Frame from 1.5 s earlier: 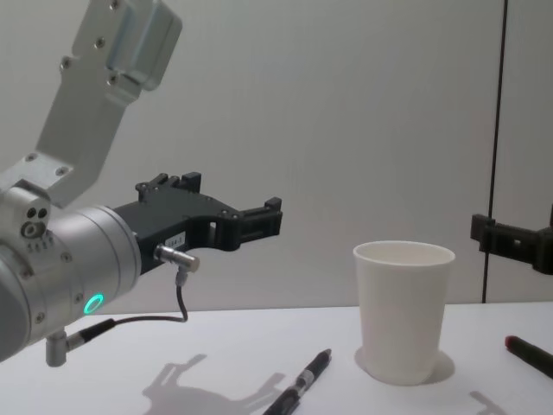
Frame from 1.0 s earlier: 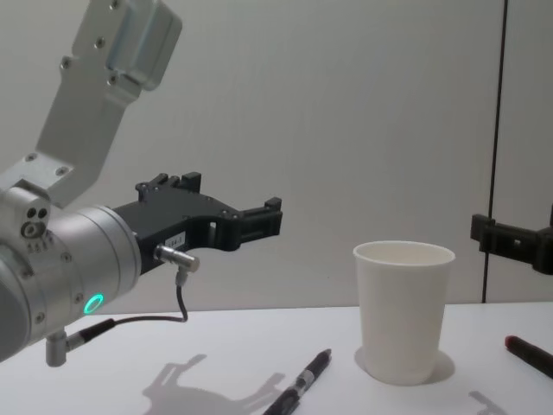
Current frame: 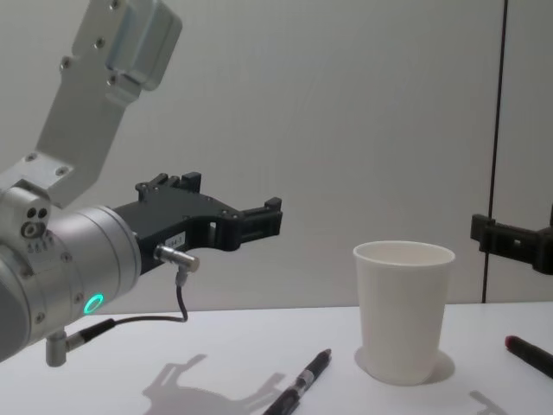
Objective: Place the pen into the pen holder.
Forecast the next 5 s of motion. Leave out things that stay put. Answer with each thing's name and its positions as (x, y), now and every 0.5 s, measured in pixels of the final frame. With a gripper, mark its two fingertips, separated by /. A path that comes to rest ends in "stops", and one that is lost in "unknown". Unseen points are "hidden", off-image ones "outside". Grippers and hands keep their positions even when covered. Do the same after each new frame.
right gripper: (477, 227)/(551, 214) (477, 227)/(551, 214) (477, 227)/(551, 214) (477, 227)/(551, 214) (478, 231)/(551, 218) (490, 244)/(551, 231) (518, 261)/(551, 248) (521, 286)/(551, 271) (503, 313)/(551, 296) (505, 335)/(551, 316) (497, 353)/(551, 333)

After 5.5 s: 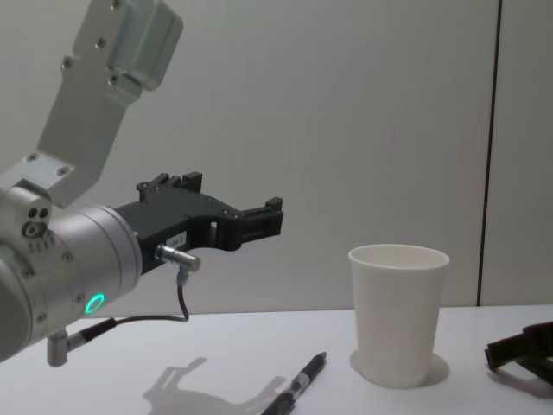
black marker with red ends: (536, 364) (536, 367) (536, 367) (539, 366) (543, 366) (550, 370) (551, 367) (551, 329) (550, 260) (551, 126) (551, 49)
black ballpoint pen: (291, 393) (291, 394) (289, 393) (296, 393) (302, 393) (314, 403) (318, 403) (304, 390) (301, 387) (309, 391) (312, 390)
white paper cup: (397, 315) (396, 316) (395, 315) (402, 315) (410, 315) (422, 325) (426, 326) (414, 311) (410, 308) (417, 313) (420, 313)
right gripper: (491, 357)/(551, 337) (491, 360)/(551, 340) (491, 359)/(551, 340) (506, 357)/(551, 341) (521, 355)/(549, 342) (544, 366)/(551, 356) (551, 366)/(551, 356) (551, 330)/(551, 321) (551, 263)/(551, 253) (551, 134)/(551, 125) (551, 61)/(551, 53)

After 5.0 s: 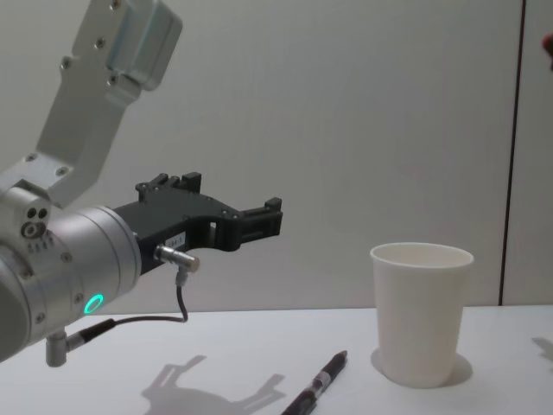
black marker with red ends: (551, 49) (529, 137) (470, 90) (453, 105) (425, 114) (406, 136) (406, 168) (409, 197) (412, 215) (415, 231) (404, 262)
right gripper: (551, 61)/(551, 53) (493, 95)/(512, 89) (442, 48)/(461, 42) (428, 64)/(447, 58) (401, 75)/(420, 69) (379, 96)/(401, 89) (378, 127)/(400, 119) (380, 158)/(403, 149) (383, 175)/(407, 166) (386, 189)/(411, 180) (371, 194)/(427, 182)

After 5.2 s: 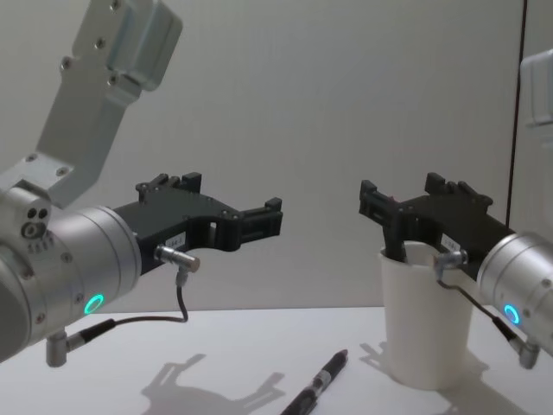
left gripper: (194, 182)/(275, 210) (194, 182)/(275, 210) (194, 182)/(275, 210) (194, 182)/(275, 210) (194, 182)/(275, 210) (194, 182)/(275, 210) (194, 182)/(275, 210) (197, 186)/(277, 214) (214, 225)/(294, 256) (235, 260)/(318, 296) (256, 292)/(342, 332)
right gripper: (365, 195)/(433, 183) (398, 142)/(473, 131) (481, 112)/(550, 100) (513, 110)/(551, 99) (512, 140)/(551, 130) (517, 224)/(551, 214) (523, 244)/(551, 234) (525, 173)/(551, 165) (530, 113)/(551, 106) (532, 94)/(551, 87) (534, 83)/(551, 77)

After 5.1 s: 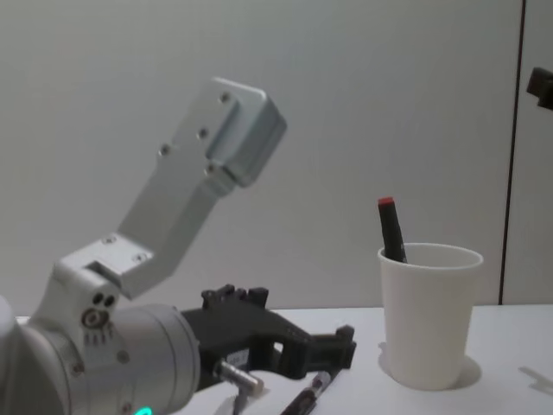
left gripper: (260, 298)/(347, 340) (250, 336)/(334, 382) (240, 371)/(324, 413) (239, 376)/(323, 413) (239, 376)/(323, 413) (243, 345)/(330, 384) (248, 338)/(337, 377) (251, 350)/(341, 389) (250, 365)/(342, 401) (249, 376)/(341, 411) (248, 378)/(341, 412)

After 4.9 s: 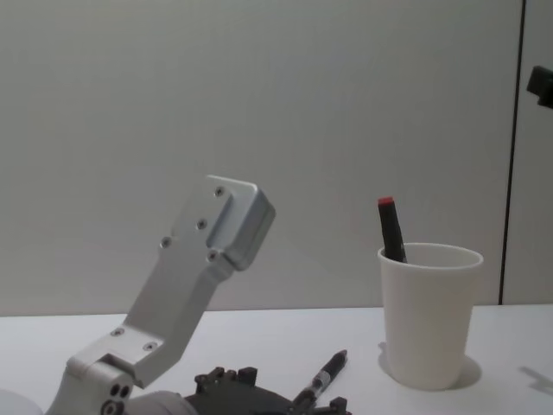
black ballpoint pen: (312, 390) (312, 390) (312, 390) (313, 391) (314, 391) (314, 392) (314, 392) (301, 388) (278, 381) (267, 378) (265, 377)
left gripper: (248, 377)/(340, 412) (249, 381)/(341, 413) (252, 385)/(339, 413) (263, 389)/(327, 412) (273, 393)/(316, 410) (282, 396)/(307, 408) (282, 396)/(307, 408) (267, 383)/(290, 395) (223, 340)/(243, 350) (169, 281)/(191, 289) (133, 249)/(178, 260)

